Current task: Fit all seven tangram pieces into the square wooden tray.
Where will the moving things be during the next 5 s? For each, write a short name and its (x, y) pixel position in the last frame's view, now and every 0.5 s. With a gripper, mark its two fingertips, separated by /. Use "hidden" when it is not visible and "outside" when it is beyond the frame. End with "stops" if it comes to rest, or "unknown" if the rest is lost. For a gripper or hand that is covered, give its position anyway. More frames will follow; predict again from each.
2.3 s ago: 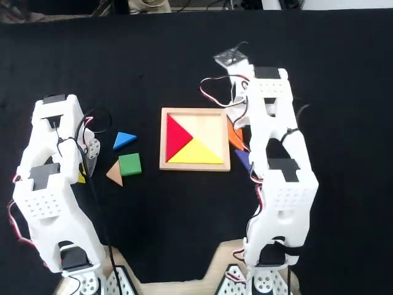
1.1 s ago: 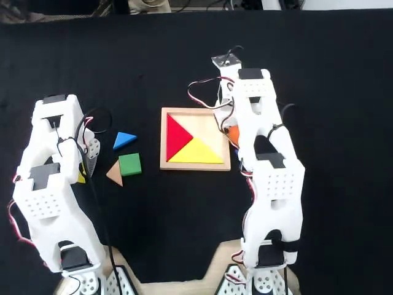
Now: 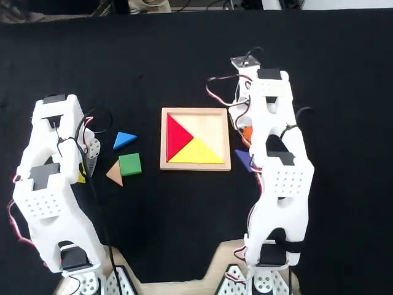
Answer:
orange parallelogram: (249, 135) (246, 137) (230, 134) (216, 133) (213, 137) (212, 140) (214, 141) stops
right gripper: (241, 132)/(257, 130) (238, 133)/(255, 131) (222, 130)/(238, 128) (207, 130)/(224, 127) (204, 134)/(221, 131) (203, 135)/(220, 132) (203, 131)/(222, 128) (203, 126)/(223, 123) (206, 125)/(223, 122) (209, 127)/(223, 123) (218, 127)/(229, 124)

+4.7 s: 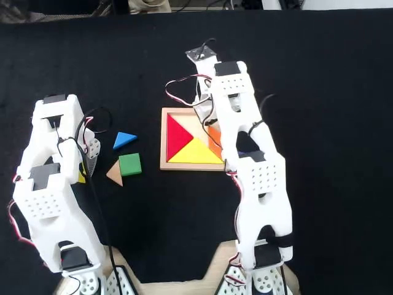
square wooden tray: (195, 140) (195, 140) (195, 140) (192, 145) (190, 148) stops
large red triangle: (176, 138) (176, 138) (176, 138) (173, 146) (170, 150) stops
large yellow triangle: (195, 154) (195, 154) (195, 154) (195, 159) (193, 163) stops
purple triangle: (251, 160) hidden hidden hidden hidden (251, 160) (251, 160) hidden hidden (251, 159) (251, 152)
right gripper: (210, 128)/(223, 124) (223, 127)/(233, 124) (227, 135)/(236, 132) (222, 136)/(230, 133) (224, 130)/(233, 126) (251, 124)/(261, 119) (261, 163)/(273, 155) (252, 183)/(265, 172) (249, 173)/(262, 157) (247, 165)/(260, 149) (249, 159)/(258, 143)

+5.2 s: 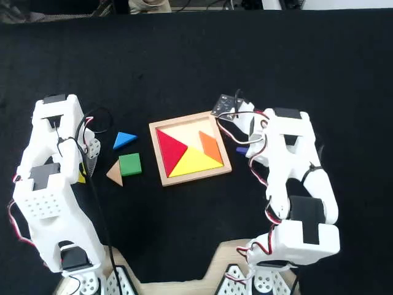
purple triangle: (251, 149) (222, 119) (214, 120) (206, 121) (198, 122) (198, 123) (198, 125) (200, 127) (200, 128) hidden hidden
right gripper: (251, 156)/(258, 141) (222, 127)/(230, 112) (214, 128)/(221, 113) (206, 128)/(213, 114) (198, 128)/(205, 114) (197, 129)/(205, 115) (197, 129)/(205, 116) (197, 126)/(206, 115) (196, 128)/(206, 118) (196, 132)/(205, 122) (196, 136)/(205, 127)

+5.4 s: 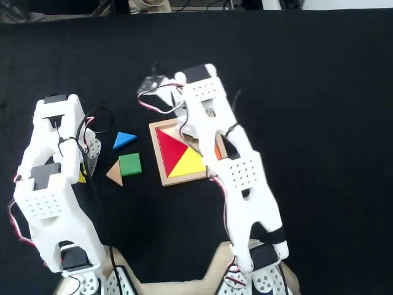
left gripper: (83, 182)/(90, 176) (83, 182)/(90, 176) (83, 179)/(91, 173) (81, 154)/(89, 151) (78, 127)/(91, 125) (92, 149)/(112, 142) (97, 169)/(116, 164) (103, 174)/(122, 170) (96, 170)/(116, 166) (94, 170)/(114, 164) (93, 173)/(116, 163)
right gripper: (196, 140)/(204, 131) (196, 124)/(204, 116) (197, 114)/(206, 107) (208, 135)/(218, 129) (220, 166)/(228, 162) stops

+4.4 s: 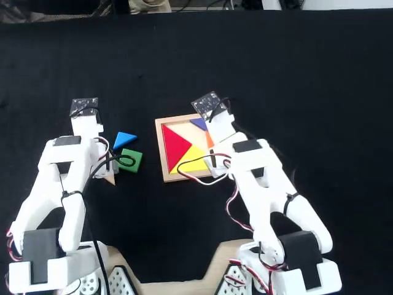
small tan triangle: (108, 173) (108, 173) (108, 173) (113, 180) (112, 181) hidden hidden hidden hidden (111, 172) (111, 172)
left gripper: (95, 169)/(114, 165) (93, 172)/(115, 163) (92, 175)/(117, 161) (96, 172)/(116, 162) (95, 169)/(115, 162) (102, 178)/(120, 174) (106, 186)/(124, 185) (103, 187)/(120, 187) (96, 178)/(111, 177) (94, 171)/(110, 167) (102, 171)/(120, 162)

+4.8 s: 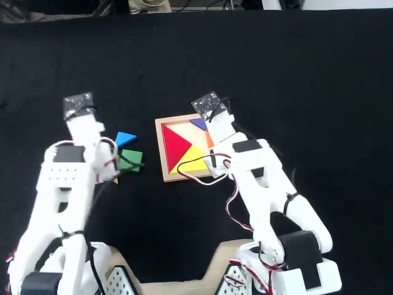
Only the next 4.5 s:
left gripper: (98, 169)/(117, 162) (107, 175)/(126, 163) (96, 175)/(115, 162) (96, 173)/(117, 162) (96, 172)/(118, 160) (96, 172)/(118, 159) (95, 173)/(118, 160) (94, 174)/(118, 161) (99, 173)/(120, 162) (93, 183)/(120, 163)

